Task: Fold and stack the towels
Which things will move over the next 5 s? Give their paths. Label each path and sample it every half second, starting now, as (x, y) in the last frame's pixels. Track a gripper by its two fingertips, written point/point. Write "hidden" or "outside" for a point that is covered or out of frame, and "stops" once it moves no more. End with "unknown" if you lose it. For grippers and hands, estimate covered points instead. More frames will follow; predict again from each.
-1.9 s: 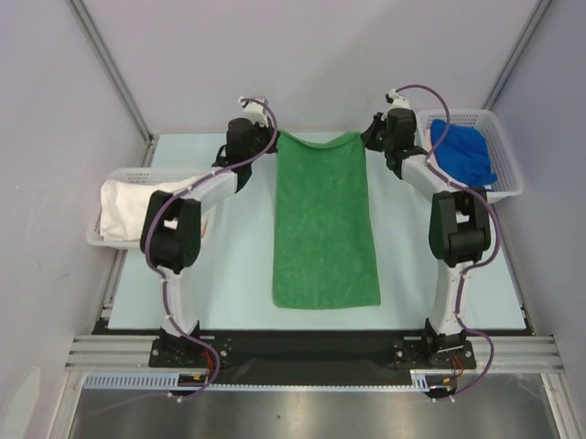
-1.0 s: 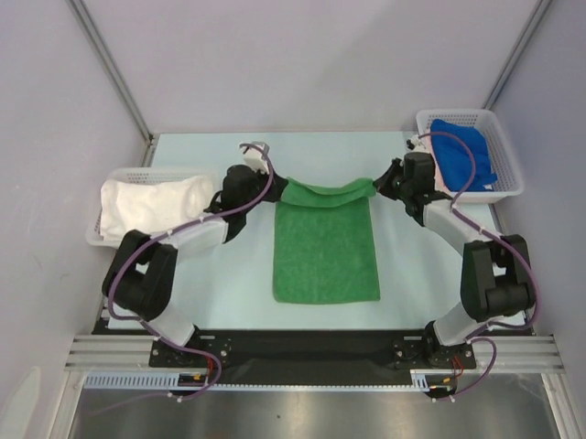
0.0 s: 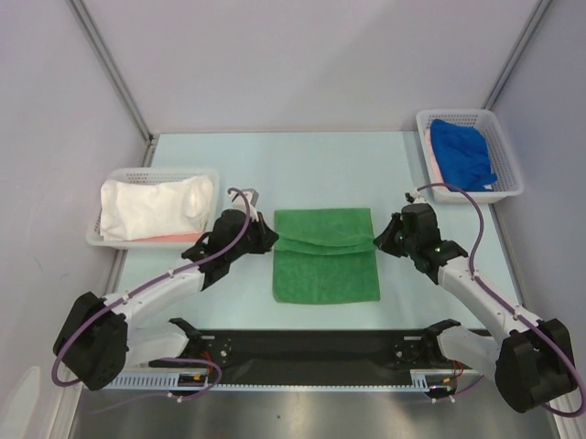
robot's left gripper: (277, 236)/(277, 236) (275, 251)/(275, 251) (273, 257)/(273, 257) (272, 264)/(272, 264) (273, 271)/(273, 271) (273, 272)/(273, 272) (266, 272)/(275, 273) (274, 261)/(285, 262) (278, 267)/(286, 269) (280, 269)/(287, 271) (278, 269)/(290, 271)
robot's right gripper: (376, 241)/(376, 241) (379, 251)/(379, 251) (379, 256)/(379, 256) (380, 265)/(380, 265) (380, 273)/(380, 273) (380, 274)/(380, 274) (378, 274)/(389, 280) (365, 268)/(380, 271) (369, 276)/(382, 278) (372, 281)/(375, 282) (378, 292)/(380, 293)

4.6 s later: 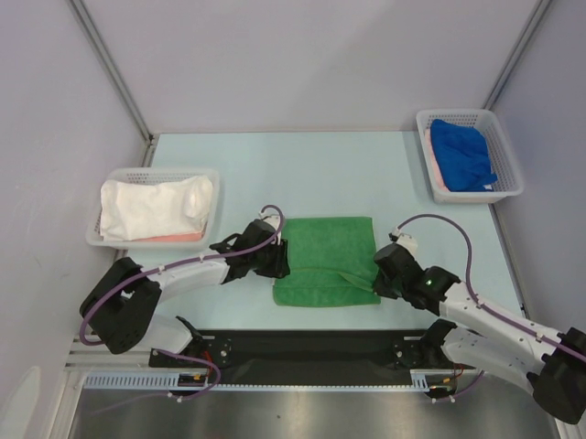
robot's left gripper: (279, 269)/(289, 271) (278, 270)/(290, 272) (283, 273)/(285, 274) (284, 270)/(285, 271) (283, 283)/(284, 283) (280, 281)/(283, 282) (274, 283)/(280, 285) (271, 272)/(285, 275) (277, 275)/(289, 278) (284, 277)/(291, 279) (287, 278)/(292, 280)
robot's right gripper: (374, 285)/(374, 285) (376, 290)/(384, 292) (368, 283)/(380, 286) (368, 284)/(381, 287) (365, 285)/(379, 289) (373, 291)/(373, 291) (379, 298)/(384, 300) (372, 292)/(380, 296) (368, 288)/(377, 293) (366, 289)/(372, 292) (365, 292)/(373, 296)

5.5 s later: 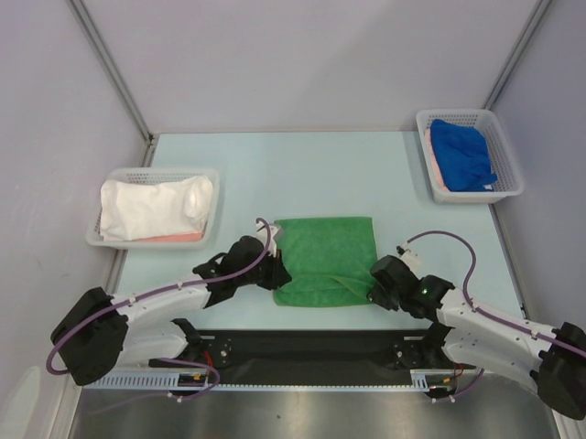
green towel: (326, 262) (327, 263) (328, 265) (328, 265) (328, 265) (328, 265) (328, 265) (328, 265) (328, 264) (325, 251) (322, 238)
robot's left gripper: (290, 277)/(291, 278) (285, 281)/(285, 281) (276, 290)/(280, 291) (274, 249)/(284, 249) (265, 237)/(277, 236) (277, 227)/(289, 225) (278, 223)/(288, 222) (280, 221)/(289, 220) (282, 219)/(284, 219) (285, 194)/(285, 194) (278, 192)/(278, 192)
robot's right gripper: (369, 295)/(369, 295) (381, 297)/(381, 297) (386, 304)/(387, 305) (388, 253)/(398, 260) (374, 220)/(384, 224) (371, 217)/(380, 220) (368, 215)/(379, 218) (368, 223)/(378, 224) (370, 219)/(370, 219) (374, 201)/(374, 201) (375, 193)/(375, 193)

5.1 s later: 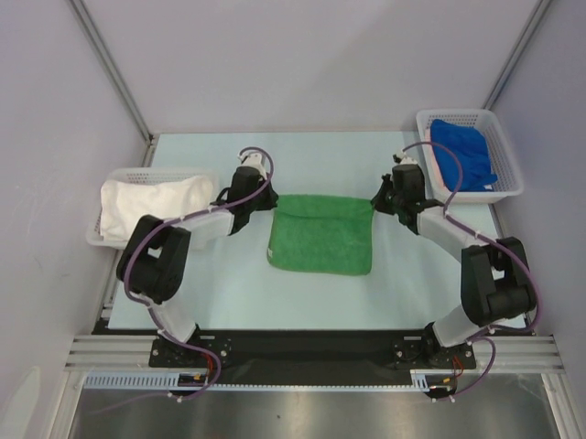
green towel: (321, 234) (320, 243) (320, 248) (320, 249) (320, 250) stops
robot's left gripper: (276, 196)/(276, 196) (274, 220)/(274, 220) (273, 225)/(273, 225) (269, 241)/(269, 241) (259, 248)/(269, 248) (262, 240)/(273, 239) (264, 258)/(272, 258) (261, 246)/(273, 246) (260, 247)/(276, 247) (270, 244)/(285, 243) (276, 244)/(287, 243)
robot's right gripper: (375, 201)/(375, 201) (374, 224)/(374, 224) (375, 234)/(375, 234) (373, 248)/(373, 248) (369, 252)/(382, 255) (359, 253)/(372, 255) (366, 268)/(373, 269) (363, 255)/(376, 257) (363, 245)/(373, 247) (370, 245)/(373, 246) (369, 244)/(373, 245)

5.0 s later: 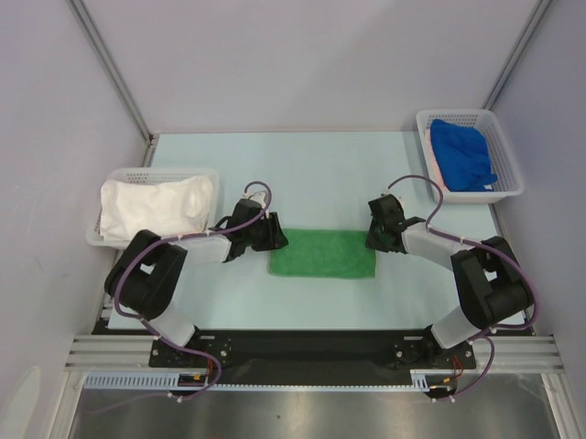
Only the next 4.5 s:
green towel: (323, 253) (318, 251) (289, 236) (239, 207) (201, 188) (184, 191) (167, 194) (163, 197) stops
robot's left gripper: (276, 244)/(287, 243) (288, 243)/(288, 243) (255, 213)/(255, 213) (207, 183)/(207, 183) (167, 176)/(167, 176) (139, 173)/(139, 173) (121, 183)/(121, 183) (113, 194)/(132, 185) (156, 177)/(180, 167) (244, 197)/(270, 201)
robot's right gripper: (369, 244)/(373, 245) (362, 240)/(380, 245) (352, 223)/(377, 228) (345, 228)/(370, 231) (339, 231)/(364, 233) (336, 231)/(361, 233) (333, 234)/(357, 234) (329, 235)/(356, 235) (326, 219)/(354, 220) (352, 200)/(381, 205)

